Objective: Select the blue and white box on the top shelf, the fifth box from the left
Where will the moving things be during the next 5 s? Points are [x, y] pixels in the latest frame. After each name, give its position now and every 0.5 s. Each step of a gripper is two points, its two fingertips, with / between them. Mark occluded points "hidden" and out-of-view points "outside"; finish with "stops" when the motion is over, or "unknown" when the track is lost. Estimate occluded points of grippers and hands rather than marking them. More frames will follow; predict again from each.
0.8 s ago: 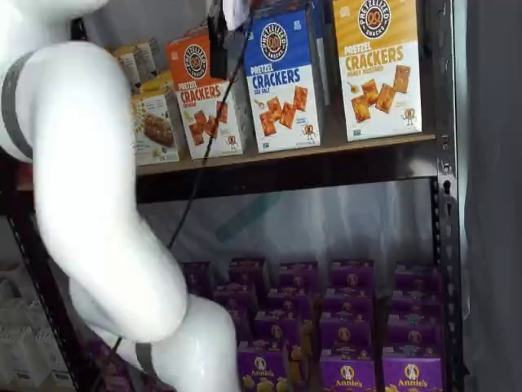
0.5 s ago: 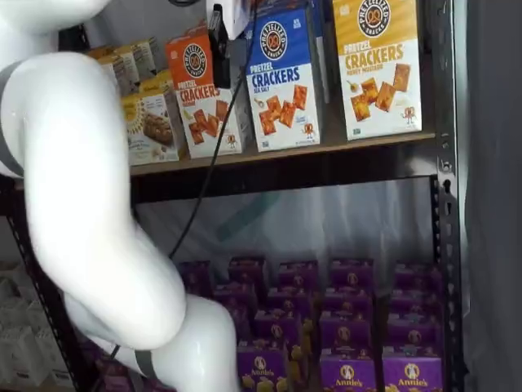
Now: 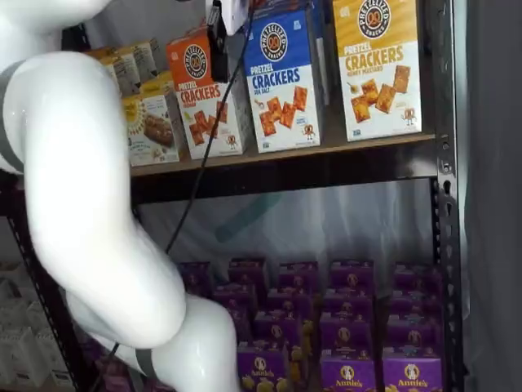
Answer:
black-fingered robot gripper: [219, 81]/[227, 77] [225, 45]/[232, 44] [233, 37]/[240, 36] [242, 36]/[248, 35] [251, 34]/[257, 33] [258, 41]/[263, 38] [259, 47]/[265, 43] [261, 52]/[267, 48] [261, 55]/[268, 51] stops

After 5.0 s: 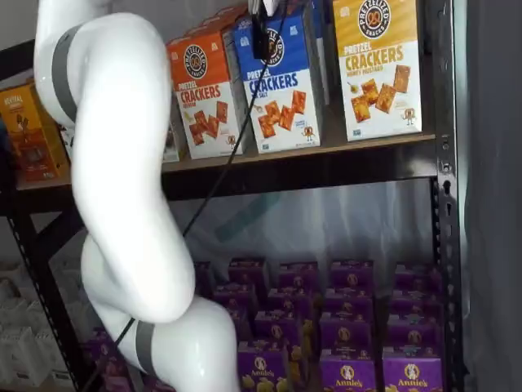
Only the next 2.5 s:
blue and white pretzel crackers box: [281, 84] [280, 84] [279, 85] [273, 87] [263, 96] [260, 112]
black-fingered robot gripper: [261, 59]/[268, 55] [262, 59]/[268, 55] [261, 60]/[268, 56] [256, 60]/[263, 56] [244, 69]/[252, 65] [239, 86]/[248, 80]

